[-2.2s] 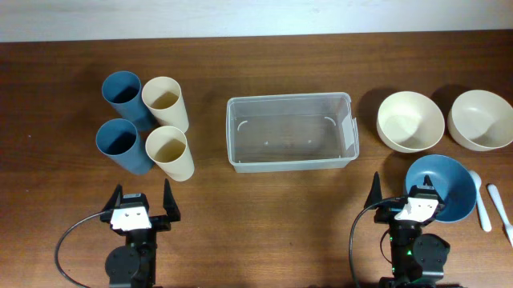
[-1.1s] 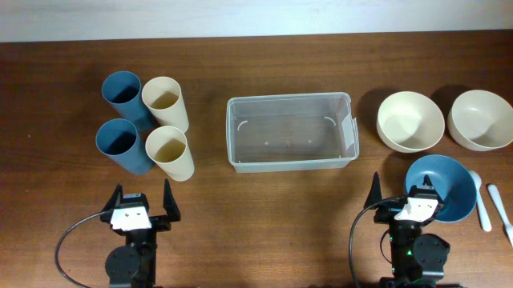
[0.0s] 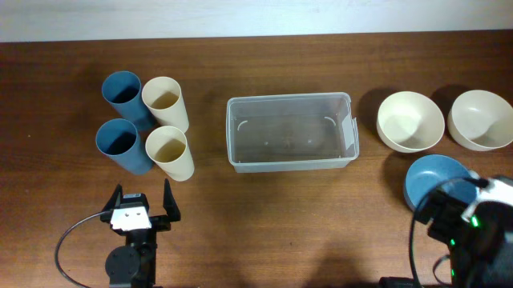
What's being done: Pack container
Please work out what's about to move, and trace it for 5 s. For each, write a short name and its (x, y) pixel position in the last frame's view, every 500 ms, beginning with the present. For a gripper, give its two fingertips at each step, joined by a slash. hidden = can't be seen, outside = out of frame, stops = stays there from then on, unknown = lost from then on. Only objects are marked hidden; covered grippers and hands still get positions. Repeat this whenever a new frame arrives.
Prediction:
blue bowl: (440, 188) (440, 188) (439, 187) (438, 187) (427, 193) (429, 179) (420, 132) (328, 98) (319, 113) (310, 127) (308, 132)
robot's right gripper: (435, 188)/(489, 210) (476, 209)/(499, 256) (458, 194)/(477, 233) (434, 197)/(451, 231) (434, 218)/(434, 218) (427, 223)/(427, 223) (438, 124)/(438, 124) (351, 115)/(351, 115) (339, 125)/(340, 125) (334, 125)/(343, 130) (340, 92)/(368, 107)

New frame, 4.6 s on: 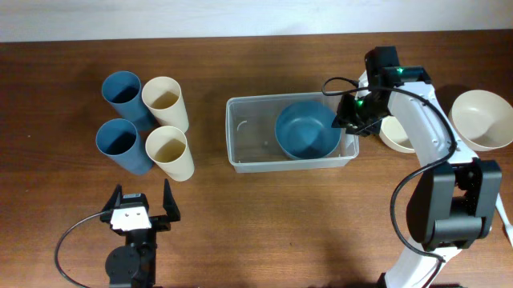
cream bowl: (410, 122) (410, 122) (410, 122) (410, 122) (408, 117) (406, 112) (361, 89) (321, 87) (310, 117) (307, 130) (307, 130)
robot's right gripper: (333, 125)/(343, 130) (367, 86)/(404, 106) (418, 125)/(450, 152) (411, 134)/(435, 162) (407, 144)/(420, 160) (412, 148)/(412, 148) (418, 76)/(418, 76) (338, 107)/(338, 107) (333, 124)/(336, 125) (335, 103)/(360, 112) (482, 112)/outside

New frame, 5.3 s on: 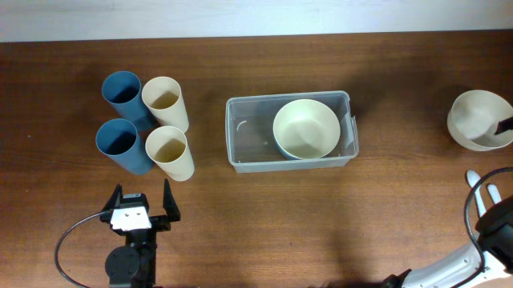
cream bowl: (481, 120) (481, 120) (478, 120) (475, 104) (431, 84) (318, 93) (309, 120) (308, 127) stops
robot's right gripper: (497, 134)/outside (479, 137)/(494, 171) (475, 137)/(485, 163) (479, 145)/(479, 145) (443, 89)/(443, 89) (349, 105)/(349, 105) (339, 121)/(342, 122) (333, 110)/(361, 120) (479, 101)/outside (505, 125)/outside (506, 122)/outside

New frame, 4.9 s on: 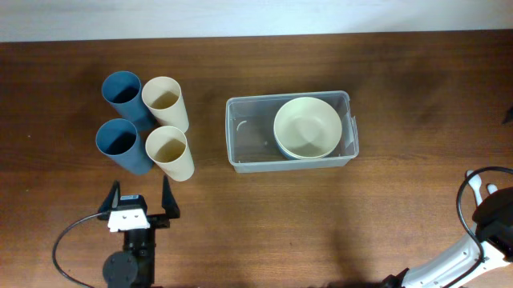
cream cup: (171, 153) (171, 153) (171, 153) (171, 153) (171, 153) (171, 153) (173, 155) (193, 128) (220, 125) (247, 122) (256, 119)
robot's left gripper: (119, 183)/(164, 177) (110, 160)/(164, 167) (160, 119)/(199, 117) (170, 136)/(209, 131) (169, 148)/(209, 144) (172, 152)/(211, 148) (190, 149)/(190, 149) (210, 119)/(210, 119) (244, 104)/(244, 104) (253, 117)/(253, 117) (249, 114)/(259, 116)

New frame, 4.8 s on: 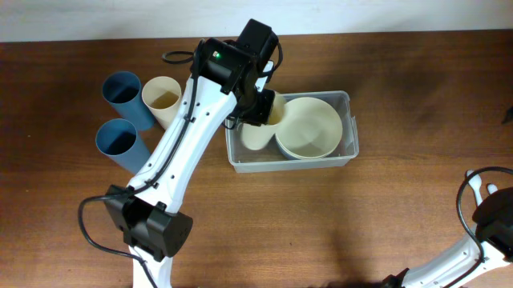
cream cup: (263, 121) (247, 116) (245, 120) (247, 126) (248, 127) (247, 127) (247, 128) (246, 130) stops
cream cup: (166, 104) (166, 104) (166, 104) (165, 105) (163, 103) (177, 75) (224, 62) (231, 82) (237, 102) (242, 119) (244, 121)
robot's left gripper: (248, 116)/(259, 118) (235, 104)/(245, 105) (161, 93)/(175, 92) (168, 101)/(182, 101) (178, 106)/(178, 106) (197, 68)/(197, 68) (222, 68)/(222, 68) (242, 103)/(242, 103) (244, 110)/(244, 110) (242, 104)/(252, 107) (164, 86)/(194, 87)

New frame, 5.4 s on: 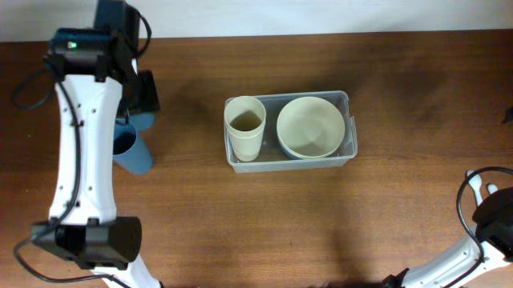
blue cup: (124, 146) (124, 146) (124, 146) (129, 146) (128, 146) (124, 146) (125, 146) (126, 147) (143, 103) (174, 69) (204, 58)
robot's left gripper: (122, 119)/(150, 114) (131, 144)/(156, 139) (138, 152)/(160, 146) (147, 149)/(164, 145) (134, 136)/(153, 134) (117, 134)/(138, 131) (127, 140)/(147, 138) (142, 152)/(147, 151) (153, 147)/(153, 147) (175, 68)/(175, 68) (225, 77)/(225, 77)

